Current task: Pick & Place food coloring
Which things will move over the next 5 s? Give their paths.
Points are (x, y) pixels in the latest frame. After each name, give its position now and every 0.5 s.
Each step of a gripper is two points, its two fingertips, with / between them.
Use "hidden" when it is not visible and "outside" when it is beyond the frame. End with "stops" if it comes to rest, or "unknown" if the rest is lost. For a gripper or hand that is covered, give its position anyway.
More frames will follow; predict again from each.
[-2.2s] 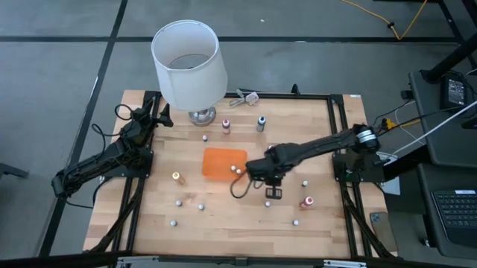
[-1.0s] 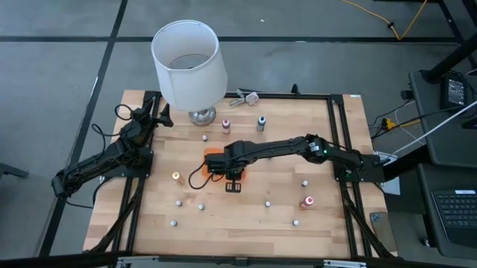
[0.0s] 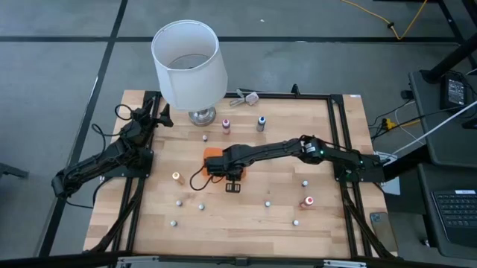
robot's right gripper: (233, 176)/(233, 172) (234, 176)/(234, 172) (233, 176)/(234, 169) (237, 169)/(240, 160) (261, 166)/(268, 159) (286, 171)/(297, 163) (296, 182)/(307, 176) (298, 188)/(309, 182) (299, 188)/(307, 184) (299, 187)/(304, 185) (297, 186)/(299, 184)

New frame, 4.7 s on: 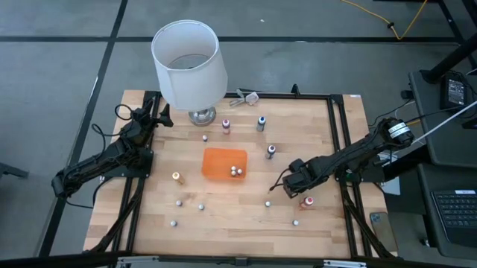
robot's right gripper: (300, 187)/(302, 185) (291, 185)/(292, 183) (273, 178)/(275, 175) (251, 166)/(252, 163) (239, 166)/(241, 163) (238, 168)/(239, 165) (238, 170)/(239, 167) (239, 172)/(240, 168) (239, 171)/(241, 164) (241, 171)/(245, 163) (249, 199)/(255, 187)

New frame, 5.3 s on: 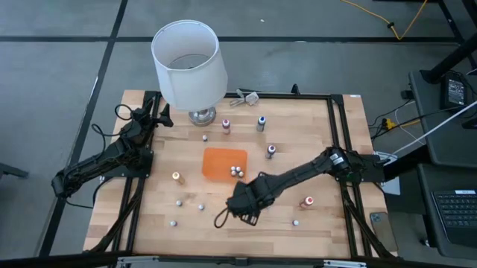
robot's right gripper: (253, 208)/(259, 195) (265, 207)/(271, 195) (265, 210)/(270, 199) (266, 208)/(269, 202) (268, 204)/(269, 202) (261, 192)/(262, 189) (251, 174)/(252, 172) (234, 170)/(235, 167) (226, 172)/(227, 169) (228, 175)/(228, 172) (230, 176)/(231, 172)

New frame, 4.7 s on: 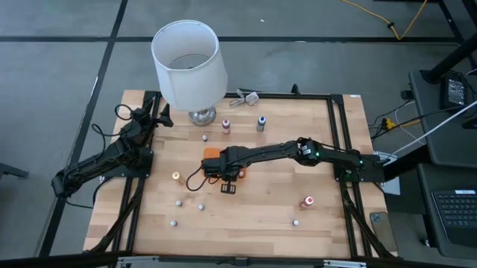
robot's right gripper: (229, 175)/(230, 173) (230, 177)/(231, 170) (228, 173)/(230, 164) (237, 194)/(239, 180) (273, 225)/(268, 209) (301, 233)/(293, 219) (302, 230)/(294, 217) (301, 230)/(292, 217) (298, 226)/(295, 221) (289, 223)/(287, 220) (263, 205)/(262, 202)

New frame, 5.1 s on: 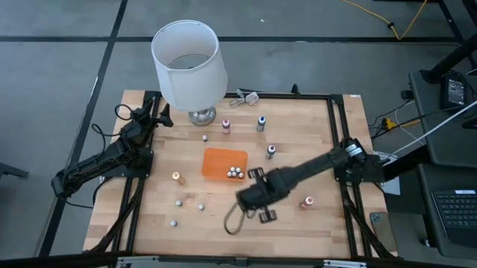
robot's right gripper: (256, 200)/(255, 197) (228, 178)/(228, 175) (224, 168)/(225, 165) (227, 170)/(228, 167) (228, 172)/(229, 165) (223, 170)/(224, 160) (229, 174)/(230, 160) (260, 190)/(265, 174) (286, 200)/(296, 187) (300, 203)/(311, 191) (303, 209)/(313, 198)

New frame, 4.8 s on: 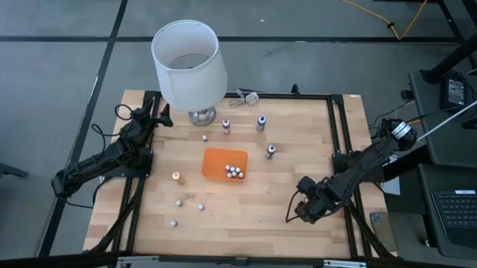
robot's right gripper: (302, 207)/(313, 196) (304, 207)/(312, 199) (306, 205)/(310, 200) (295, 202)/(297, 196) (272, 199)/(273, 192) (247, 176)/(248, 169) (239, 160)/(241, 155) (239, 159)/(241, 154) (240, 158)/(244, 150) (240, 151)/(246, 141) (251, 141)/(260, 133)

